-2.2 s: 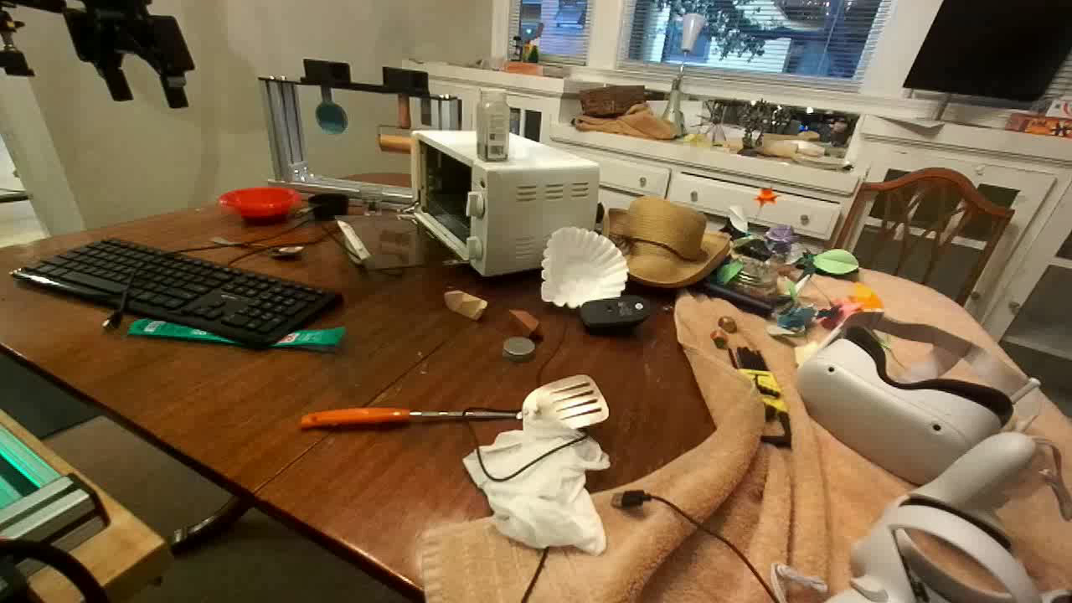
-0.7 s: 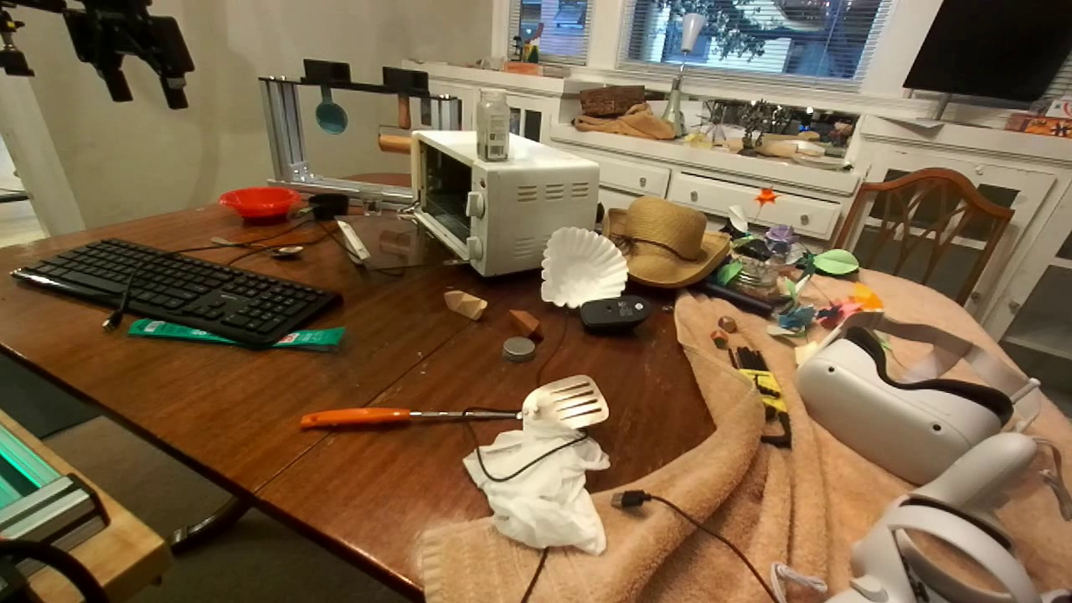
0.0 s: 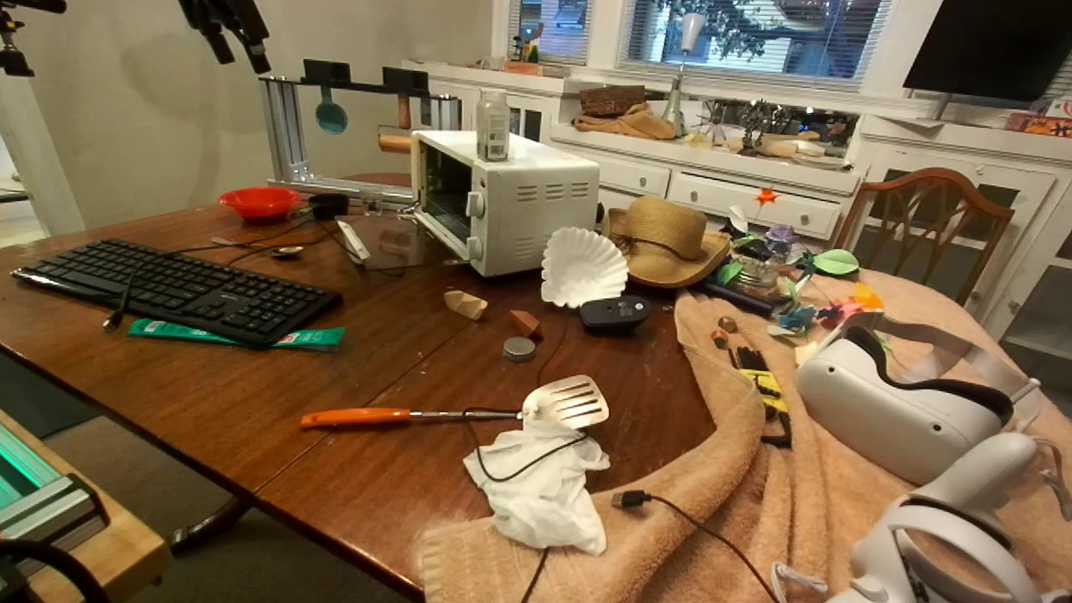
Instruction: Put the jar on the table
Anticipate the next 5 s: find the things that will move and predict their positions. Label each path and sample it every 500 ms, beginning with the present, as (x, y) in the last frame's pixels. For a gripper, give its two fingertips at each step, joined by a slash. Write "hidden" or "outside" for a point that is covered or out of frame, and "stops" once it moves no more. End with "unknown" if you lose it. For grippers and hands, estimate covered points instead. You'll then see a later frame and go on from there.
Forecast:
gripper: (262, 72)/(228, 64) (341, 69)/(317, 59) (399, 60)/(379, 51) (409, 61)/(389, 51) (453, 61)/(437, 51) (483, 69)/(468, 64) (495, 81)/(480, 76) (496, 90)/(478, 78) (504, 91)/(480, 79) (512, 102)/(485, 93) (505, 113)/(483, 107)

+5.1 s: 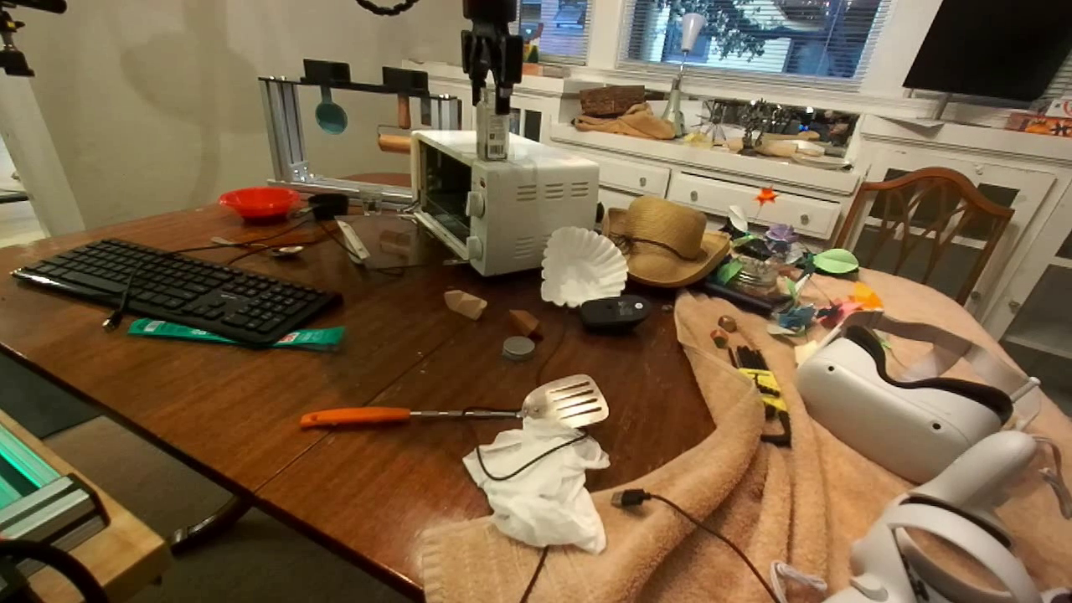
clear jar with white label: (492, 126) (508, 116) (523, 106) (540, 101) (578, 161) (603, 221) (617, 251) (628, 265) (647, 296) (656, 324) (657, 332)
gripper: (503, 115)/(481, 108) (499, 121)/(485, 116) (504, 88)/(489, 85) (548, 86)/(536, 82) (578, 151)/(573, 141) (601, 221)/(605, 209) (613, 244)/(622, 231) (618, 260)/(627, 247) (644, 299)/(652, 284) (655, 329)/(664, 313) (656, 334)/(666, 316)

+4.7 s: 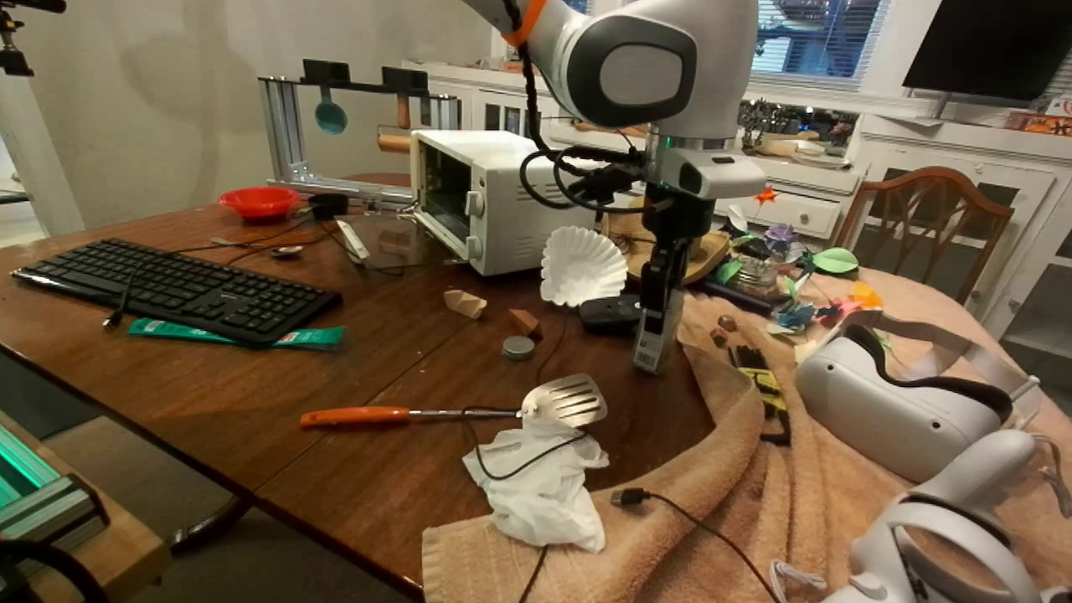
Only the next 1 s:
gripper: (655, 332)/(664, 316) (657, 330)/(669, 306) (660, 290)/(661, 261)

